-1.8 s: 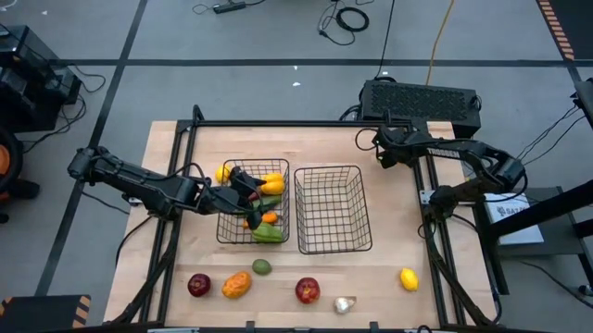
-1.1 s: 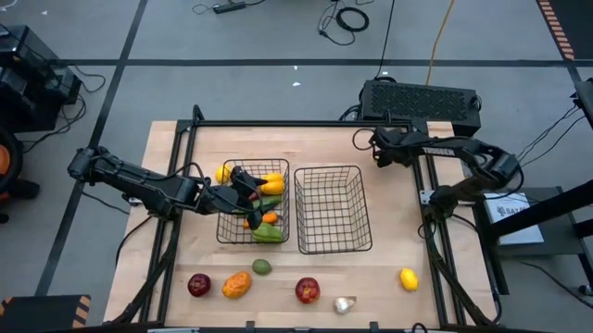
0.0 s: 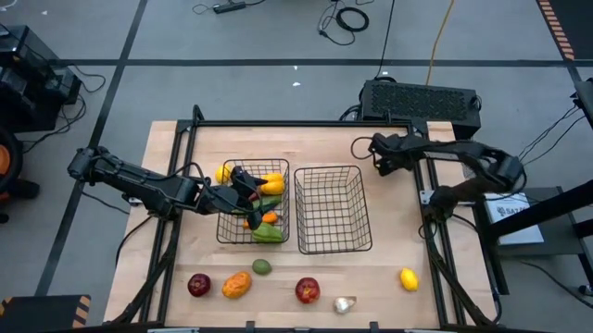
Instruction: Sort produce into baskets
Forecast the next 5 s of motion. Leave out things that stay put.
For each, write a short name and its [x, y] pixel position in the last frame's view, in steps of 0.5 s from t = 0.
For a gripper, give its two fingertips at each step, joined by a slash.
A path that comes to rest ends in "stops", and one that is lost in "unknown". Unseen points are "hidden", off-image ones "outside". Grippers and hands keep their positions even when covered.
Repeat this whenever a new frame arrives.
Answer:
yellow lemon: hidden [376, 163] [349, 179] [336, 191] [324, 203] [316, 210] [316, 210] [317, 208] [320, 202] [322, 197] [323, 196]
black wire basket: [333, 209] [333, 209] [333, 209] [334, 209] [335, 208] [336, 208] [336, 208] [338, 206] [340, 200] [343, 196] [343, 195]
robot's left gripper: [268, 182]/[278, 204] [270, 182]/[280, 203] [272, 181]/[281, 203] [272, 181]/[281, 203] [272, 183]/[281, 205] [272, 183]/[281, 205] [271, 181]/[280, 203] [266, 166]/[277, 187] [263, 157]/[276, 177] [263, 158]/[276, 178] [258, 158]/[271, 178]
robot's right gripper: [398, 160]/[410, 155] [370, 170]/[379, 164] [345, 187]/[351, 178] [343, 188]/[351, 178] [344, 187]/[356, 175] [344, 177]/[350, 159] [349, 171]/[353, 153] [354, 161]/[356, 154] [358, 158]/[360, 156] [366, 157]/[368, 155] [366, 153]/[374, 146]

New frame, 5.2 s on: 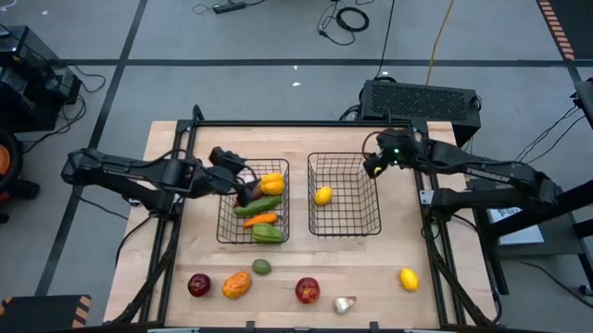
black wire basket: [254, 201] [254, 201] [254, 201] [257, 200] [266, 200] [268, 201] [268, 202] [269, 199] stops
yellow bell pepper: [271, 184] [271, 184] [272, 184] [275, 183] [283, 184] [283, 184] [284, 184] [285, 182] stops
green cucumber: [258, 205] [258, 205] [258, 205] [261, 205] [269, 207] [270, 208] [270, 208] [271, 206] stops
orange carrot: [261, 219] [261, 219] [262, 219] [265, 218] [272, 219] [273, 219] [273, 219] [274, 217] stops
light green chayote: [267, 233] [267, 233] [267, 233] [270, 232] [278, 232] [280, 233] [281, 233] [281, 231] stops
purple sweet potato: [248, 196] [248, 196] [249, 196] [252, 195] [260, 196] [260, 197] [260, 197] [262, 195] stops
white garlic bulb: [248, 181] [248, 181] [249, 181] [252, 180] [259, 181] [259, 181] [259, 181] [261, 179] stops
robot's left gripper: [247, 160]/[260, 180] [206, 182]/[220, 196] [203, 190]/[216, 201] [207, 195]/[219, 207] [212, 197]/[224, 209] [216, 228]/[224, 243] [228, 233]/[236, 248] [231, 220]/[240, 235] [223, 227]/[232, 242] [224, 240]/[231, 257] [230, 243]/[237, 260]
robot's right gripper: [366, 154]/[378, 144] [360, 172]/[369, 158] [357, 180]/[364, 165] [357, 182]/[364, 166] [357, 182]/[364, 166] [357, 183]/[364, 167] [357, 182]/[364, 167] [357, 182]/[364, 167] [358, 195]/[362, 178] [368, 245]/[363, 224] [362, 288]/[356, 267]

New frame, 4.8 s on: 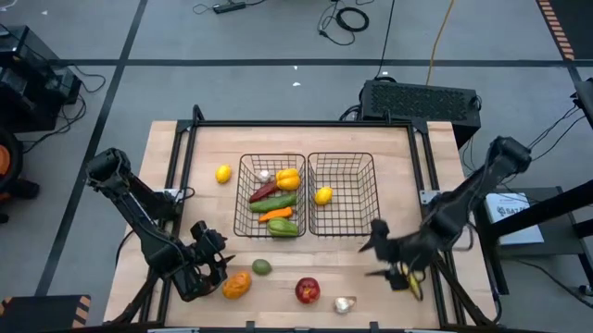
white garlic bulb: [344, 304] [344, 304] [344, 304] [344, 304] [343, 304] [324, 290] hidden hidden hidden [293, 204] [293, 204]
robot's left gripper: [227, 240]/[235, 256] [231, 244]/[237, 261] [231, 244]/[237, 261] [231, 244]/[237, 261] [231, 244]/[237, 261] [230, 244]/[237, 261] [233, 247]/[238, 265] [231, 237]/[237, 256] [232, 209]/[242, 226] [215, 167]/[228, 182] [195, 158]/[210, 168]
robot's right gripper: [366, 273]/[359, 252] [355, 310]/[348, 288] [346, 317]/[341, 293] [345, 313]/[341, 292] [342, 314]/[339, 298] [331, 307]/[326, 293] [279, 234]/[276, 221] [283, 208]/[282, 194] [288, 212]/[286, 188] [316, 233]/[311, 208] [332, 237]/[327, 212]

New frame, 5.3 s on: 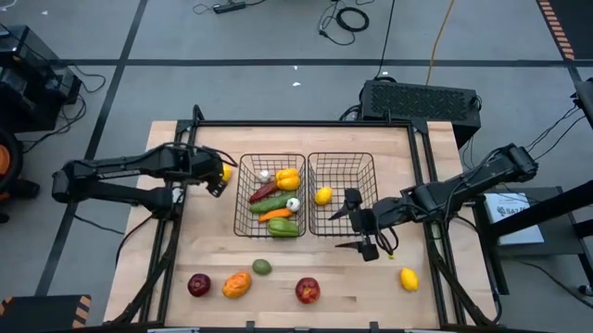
yellow lemon: [223, 174] [223, 174] hidden hidden hidden hidden hidden [246, 184] [269, 206] [270, 216] [270, 216]
robot's left gripper: [205, 170]/[218, 180] [206, 171]/[220, 182] [206, 168]/[222, 180] [211, 169]/[226, 182] [217, 169]/[226, 179] [215, 167]/[224, 176] [199, 156]/[210, 165] [248, 182]/[249, 195] [271, 201]/[268, 215] [271, 211]/[266, 225] [271, 210]/[266, 224]
robot's right gripper: [335, 245]/[329, 220] [335, 246]/[329, 221] [334, 246]/[328, 221] [334, 246]/[328, 221] [334, 246]/[328, 221] [334, 246]/[328, 221] [332, 246]/[326, 222] [318, 240]/[313, 217] [283, 224]/[281, 204] [272, 224]/[264, 207] [270, 223]/[265, 210]

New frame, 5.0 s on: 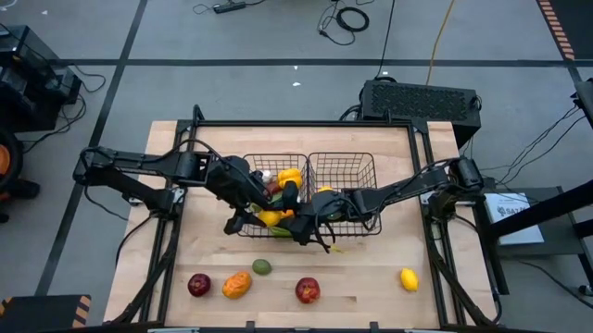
yellow lemon: [270, 216] [285, 215] [300, 213] [339, 201] [349, 186] [347, 183] [343, 181] stops
robot's left gripper: [271, 210]/[266, 224] [272, 203]/[268, 222] [250, 169]/[253, 191] [245, 181]/[249, 203] [251, 199]/[255, 222] [250, 210]/[255, 234] [253, 219]/[257, 244] [252, 230]/[255, 255] [248, 241]/[249, 267] stops
robot's right gripper: [270, 223]/[265, 210] [270, 223]/[265, 211] [282, 226]/[278, 213] [341, 209]/[342, 194] [346, 216]/[349, 196] [337, 241]/[338, 218] [318, 296]/[316, 272] [303, 299]/[303, 276] [302, 297]/[302, 275] [301, 296]/[302, 274] [302, 291]/[302, 282]

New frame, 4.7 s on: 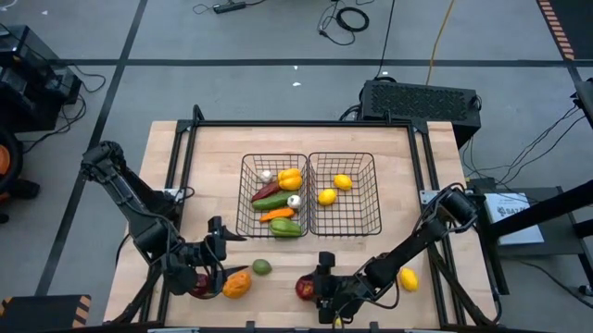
red pomegranate: [308, 289] [308, 291] [310, 287] [311, 281] [329, 244] [346, 215] [351, 208] [353, 203] [350, 200] [342, 200] [342, 201]
robot's left gripper: [247, 241]/[248, 267] [247, 241]/[248, 267] [247, 241]/[248, 267] [247, 241]/[248, 267] [247, 241]/[248, 267] [248, 241]/[248, 267] [248, 240]/[249, 266] [248, 238]/[250, 264] [250, 240]/[253, 266] [249, 247]/[251, 272] [228, 269]/[230, 292]
robot's right gripper: [302, 294]/[302, 278] [302, 290]/[302, 284] [304, 289]/[304, 288] [305, 286]/[305, 286] [316, 254]/[316, 254] [345, 209]/[345, 209] [346, 205]/[346, 205] [348, 197]/[348, 197] [350, 194]/[350, 193] [344, 196]/[348, 189] [346, 211]/[349, 202]

